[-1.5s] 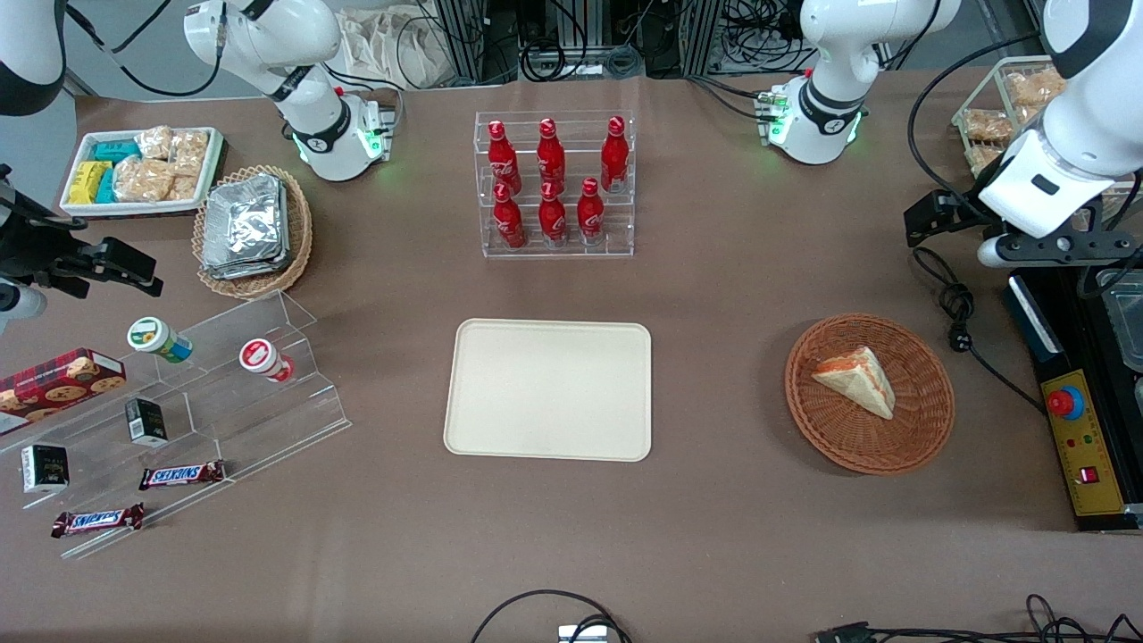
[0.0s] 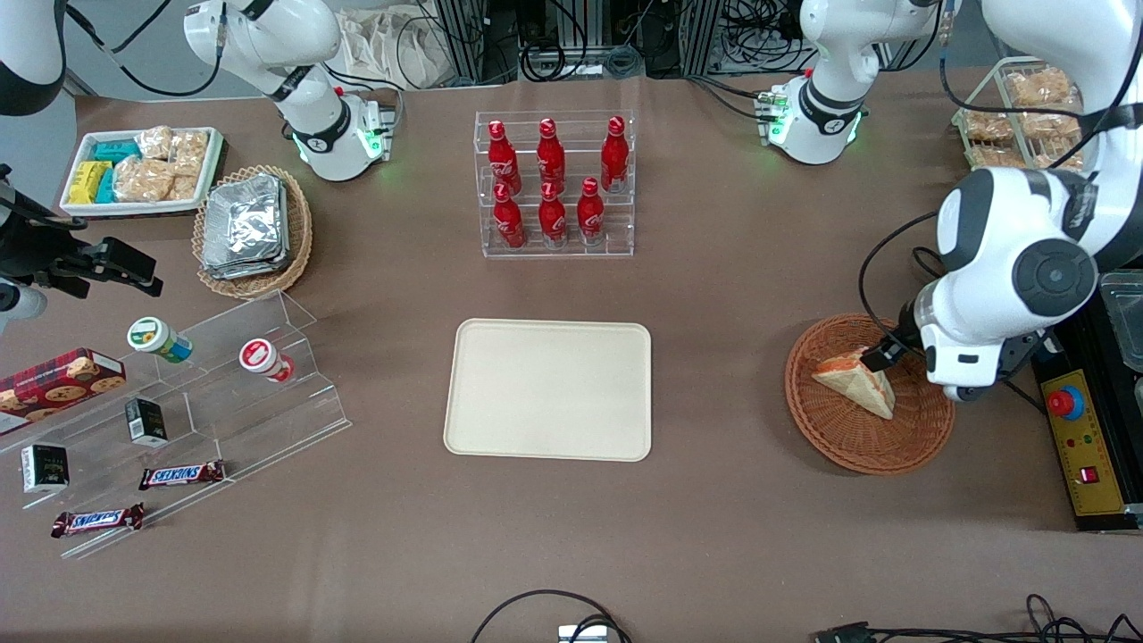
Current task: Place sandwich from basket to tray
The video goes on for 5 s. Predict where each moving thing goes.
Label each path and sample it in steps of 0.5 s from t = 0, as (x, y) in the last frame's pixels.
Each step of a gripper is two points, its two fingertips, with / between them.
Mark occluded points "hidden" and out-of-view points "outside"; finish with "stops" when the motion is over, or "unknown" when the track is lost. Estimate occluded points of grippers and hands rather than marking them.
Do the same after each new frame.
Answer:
triangular sandwich: (859, 380) (859, 380) (859, 380) (859, 380) (862, 380) (864, 370) (786, 347) (664, 346) (613, 366) (617, 370) (622, 374)
gripper: (870, 356)/(912, 318) (852, 371)/(883, 333) (844, 382)/(872, 342) (851, 382)/(872, 350) (858, 377)/(866, 363) (876, 364)/(882, 354) (799, 329)/(810, 322) (645, 316)/(656, 313) (610, 342)/(620, 341) (618, 349)/(628, 349) (620, 359)/(635, 359)

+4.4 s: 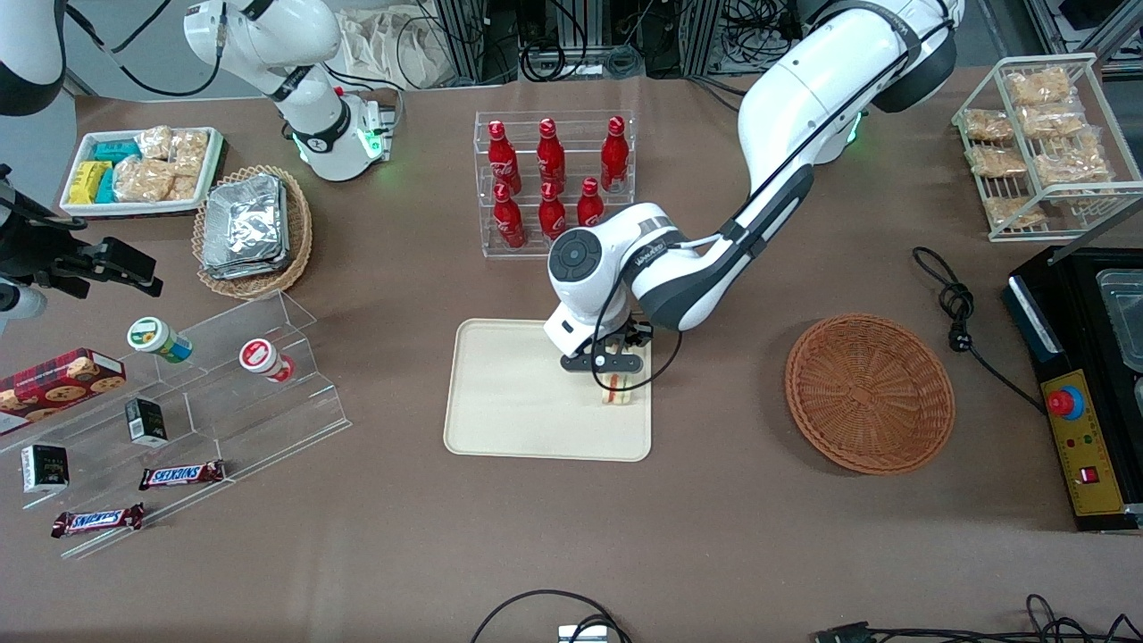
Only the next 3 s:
gripper: (617, 349)/(627, 349) (624, 357)/(633, 358) (604, 372)/(645, 370) (600, 376)/(647, 363) (649, 370)/(703, 352) (778, 344)/(837, 329) (875, 304)/(938, 293)

